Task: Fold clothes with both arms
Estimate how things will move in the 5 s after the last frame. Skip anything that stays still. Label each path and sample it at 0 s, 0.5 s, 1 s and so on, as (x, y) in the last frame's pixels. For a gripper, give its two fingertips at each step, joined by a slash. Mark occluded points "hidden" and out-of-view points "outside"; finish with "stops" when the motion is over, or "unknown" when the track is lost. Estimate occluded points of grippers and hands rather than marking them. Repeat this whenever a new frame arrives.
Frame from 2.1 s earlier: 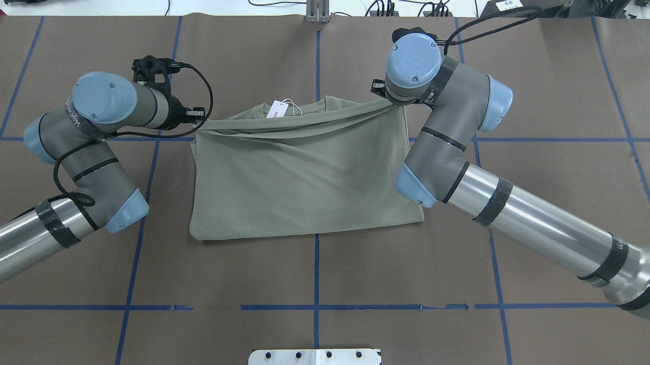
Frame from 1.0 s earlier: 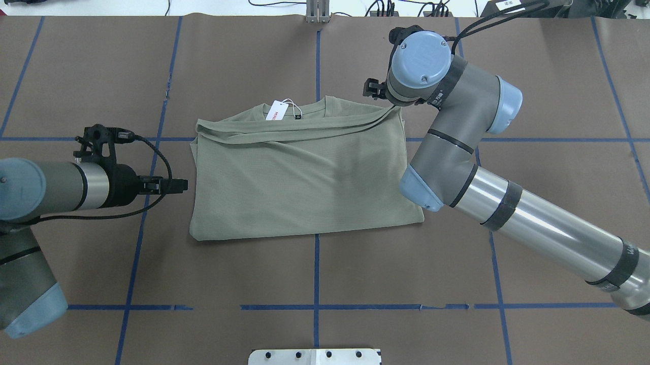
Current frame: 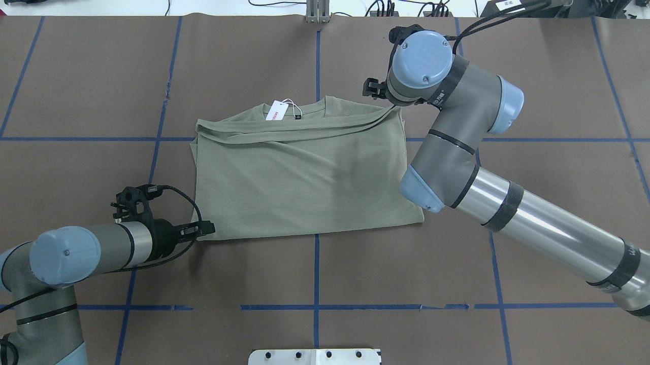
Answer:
olive green t-shirt: (303, 170) (303, 170) (299, 171) (278, 163) (251, 143) (242, 129) stops
robot's left gripper: (193, 233)/(214, 228) (199, 232)/(209, 230) (188, 226)/(189, 226) (145, 154)/(146, 154) (153, 70)/(154, 71) (157, 48)/(161, 49) (157, 50)/(184, 56) (146, 57)/(180, 65) stops
robot's right gripper: (376, 96)/(413, 101) (376, 96)/(413, 101) (377, 97)/(414, 101) (377, 97)/(414, 102) (376, 97)/(413, 102) (370, 99)/(408, 105) (339, 99)/(373, 110) (307, 117)/(333, 127) (304, 130)/(326, 137) (305, 133)/(324, 138) (309, 135)/(321, 138)

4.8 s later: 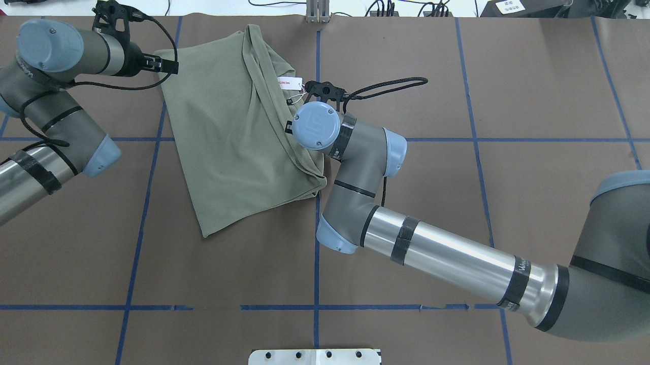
olive green t-shirt: (242, 129) (242, 130) (254, 140) (289, 166) (301, 180) (303, 181) stops
robot's right gripper: (307, 134)/(323, 138) (314, 135)/(315, 135) (325, 145)/(326, 145) (361, 200)/(362, 200) (375, 220)/(377, 221) (367, 215)/(385, 216) (326, 215)/(365, 211) (329, 227)/(358, 222) (336, 245)/(358, 240) (344, 248)/(357, 245) (367, 250)/(367, 250)

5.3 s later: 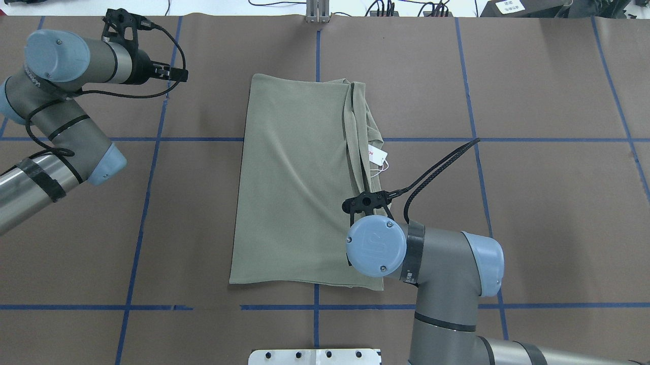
robot's left gripper: (154, 68)/(186, 76) (156, 69)/(188, 78) (158, 72)/(190, 81) (159, 74)/(190, 82) (158, 74)/(190, 83) (158, 75)/(190, 83) (160, 74)/(191, 82) (168, 86)/(199, 90) (193, 148)/(224, 146) (227, 223)/(258, 210) (234, 259)/(260, 243)
robot's right gripper: (380, 254)/(381, 254) (383, 255)/(397, 253) (357, 219)/(396, 215) (344, 182)/(382, 178) (353, 182)/(389, 177) (371, 178)/(407, 173) (409, 166)/(445, 159) (397, 157)/(437, 152) (392, 164)/(431, 171) (384, 187)/(419, 204) (378, 195)/(412, 213)

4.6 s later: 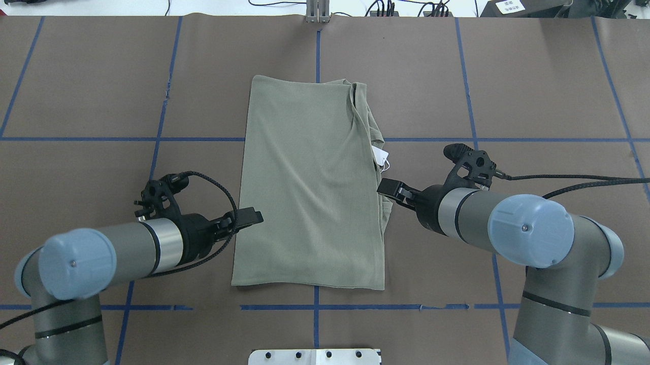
robot's left gripper: (230, 230)/(260, 216) (233, 261)/(259, 245) (232, 270)/(259, 256) (233, 276)/(260, 262) (237, 279)/(261, 267) (250, 277)/(256, 274) (256, 275)/(257, 275) stops
robot's right gripper: (382, 189)/(417, 207) (378, 195)/(412, 213) (378, 195)/(412, 213) (377, 196)/(412, 214) (376, 198)/(411, 215) (375, 201)/(409, 218) (371, 220)/(399, 238) (357, 248)/(386, 267) (353, 257)/(382, 277) (349, 257)/(377, 276) (346, 255)/(366, 269)

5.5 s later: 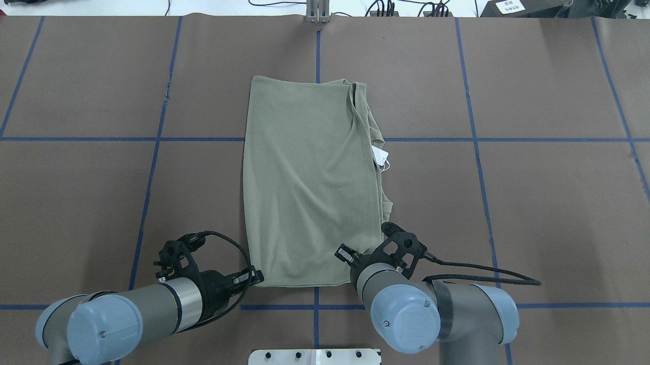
olive green t-shirt: (313, 184) (313, 219) (311, 220) (312, 202) (313, 196) (313, 193) stops
robot's left gripper: (260, 275)/(261, 275) (247, 287)/(248, 286) (247, 275)/(249, 274) (246, 189)/(247, 189) (246, 156)/(247, 156) (251, 153)/(252, 153) (253, 151)/(254, 151) (239, 139)/(256, 138) (214, 130)/(251, 131) stops
robot's right gripper: (354, 256)/(356, 257) (370, 270)/(372, 272) (370, 252)/(373, 253) (358, 195)/(361, 196) (346, 166)/(348, 167) (347, 154)/(349, 155) (351, 151)/(353, 153) (326, 140)/(353, 154) (311, 171)/(347, 184) (317, 182)/(352, 191) (341, 137)/(375, 145)

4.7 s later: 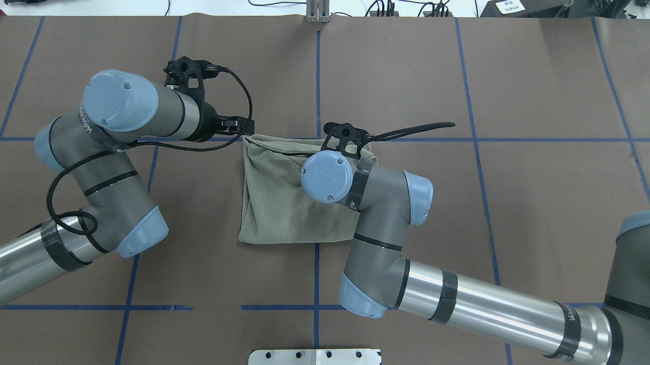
olive green t-shirt: (315, 190) (315, 188) (315, 187) (315, 187) (315, 186) (317, 183) (319, 180) (324, 172) stops
robot's left gripper: (214, 130)/(250, 131) (213, 130)/(250, 131) (213, 130)/(250, 131) (211, 131)/(248, 132) (211, 132)/(247, 133) (210, 132)/(247, 133) (210, 132)/(246, 133) (209, 133)/(245, 134) (208, 133)/(245, 134) (136, 115)/(176, 127) outside/(14, 108)
robot's right gripper: (324, 169)/(359, 178) (361, 111)/(394, 119) (364, 89)/(398, 96) (330, 120)/(362, 129) (328, 136)/(355, 144) (337, 139)/(343, 140) (351, 125)/(352, 125) (364, 115)/(370, 116) (358, 100)/(388, 103) (436, 87)/(476, 82) (581, 96)/(623, 83)

